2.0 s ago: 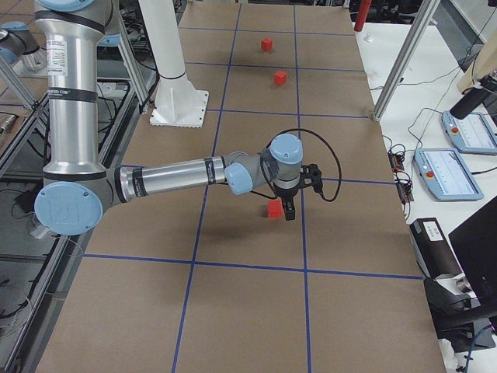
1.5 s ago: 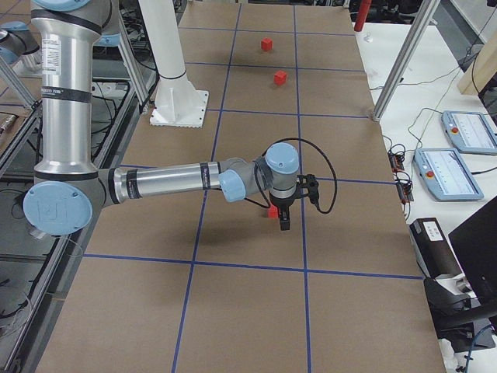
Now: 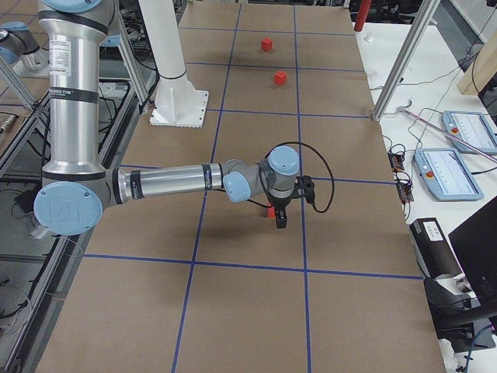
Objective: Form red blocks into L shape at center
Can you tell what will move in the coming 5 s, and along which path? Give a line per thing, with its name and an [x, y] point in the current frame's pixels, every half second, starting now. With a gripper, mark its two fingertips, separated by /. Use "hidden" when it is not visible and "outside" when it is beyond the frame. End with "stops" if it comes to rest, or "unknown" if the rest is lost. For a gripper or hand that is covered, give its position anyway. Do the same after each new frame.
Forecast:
red block: [274, 208] [274, 208] [274, 208] [274, 208] [274, 208] [275, 207] [279, 194] [281, 176] [273, 134] [266, 104] [261, 106]
robot's right gripper: [276, 202]/[280, 224] [272, 196]/[276, 217] [274, 194]/[279, 214] [277, 192]/[280, 212] [274, 196]/[277, 215] [271, 200]/[274, 218] [272, 202]/[274, 212] [284, 161]/[285, 172] [276, 117]/[275, 126] [262, 100]/[261, 108] [256, 101]/[255, 108]

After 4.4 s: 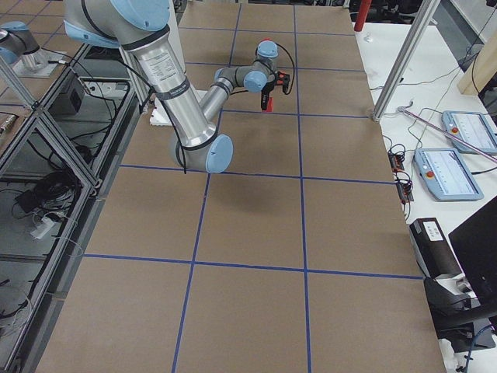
red block: [267, 104] [263, 105] [258, 107] [256, 108] stops
robot's left gripper: outside/[272, 4] outside/[272, 4] outside/[272, 4] outside/[272, 4] outside/[272, 4] outside/[272, 4] outside/[272, 4] [273, 0]/[274, 5] [273, 23]/[277, 27] [270, 51]/[279, 56] [271, 66]/[282, 71]
robot's right gripper: [266, 102]/[265, 110] [257, 100]/[256, 107] [255, 103]/[254, 110] [254, 105]/[253, 112] [254, 105]/[253, 112] [254, 105]/[253, 112] [253, 105]/[253, 113] [254, 99]/[253, 111] [260, 97]/[258, 110] [267, 111]/[266, 125] [268, 117]/[267, 131]

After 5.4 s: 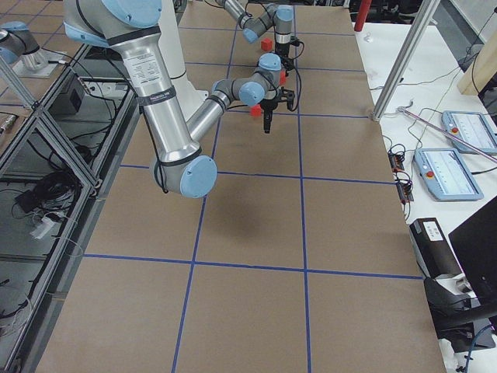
robot's left gripper: [273, 72]/[284, 77] [272, 72]/[283, 78] [275, 75]/[283, 79] [281, 76]/[287, 78] [274, 84]/[278, 89] [271, 99]/[272, 105] [268, 105]/[269, 111] stops
robot's right gripper: [269, 118]/[267, 132] [269, 118]/[267, 132] [269, 118]/[267, 132] [269, 118]/[267, 132] [272, 120]/[270, 135] [273, 124]/[272, 139] [273, 126]/[272, 141] stops

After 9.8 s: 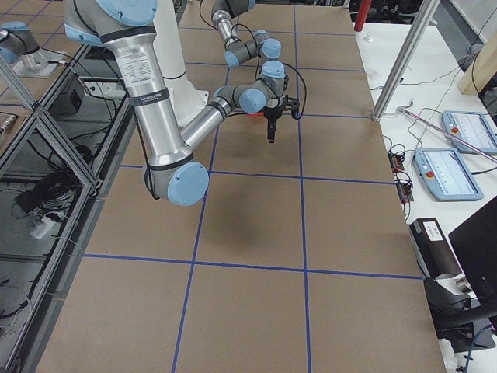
robot's left gripper: [261, 104]/[260, 110] [258, 105]/[258, 111] [260, 100]/[259, 111] [265, 86]/[265, 95] [266, 55]/[263, 63] [270, 33]/[264, 41] [268, 35]/[260, 41] [267, 37]/[260, 43] [268, 39]/[261, 45] stops

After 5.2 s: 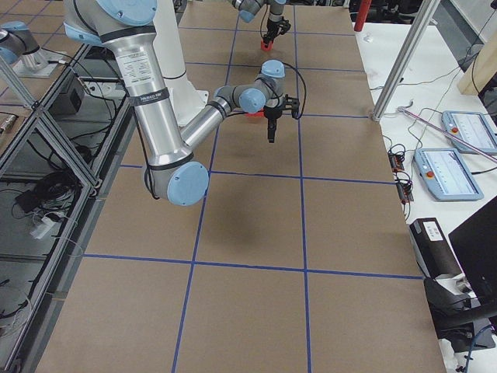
red block: [266, 44] [270, 40] [274, 37] [269, 53] [265, 65] hidden hidden hidden hidden hidden hidden
robot's left gripper: [270, 43]/[264, 48] [275, 41]/[270, 45] [277, 34]/[275, 39] [271, 44]/[274, 49] [262, 68]/[268, 73] [263, 84]/[273, 86] [265, 89]/[275, 89] [262, 92]/[272, 92] [258, 93]/[267, 93] [254, 94]/[263, 94] [253, 96]/[263, 96]
robot's right gripper: [273, 127]/[271, 141] [273, 127]/[271, 141] [274, 127]/[272, 142] [275, 128]/[273, 143] [279, 135]/[277, 149] stops

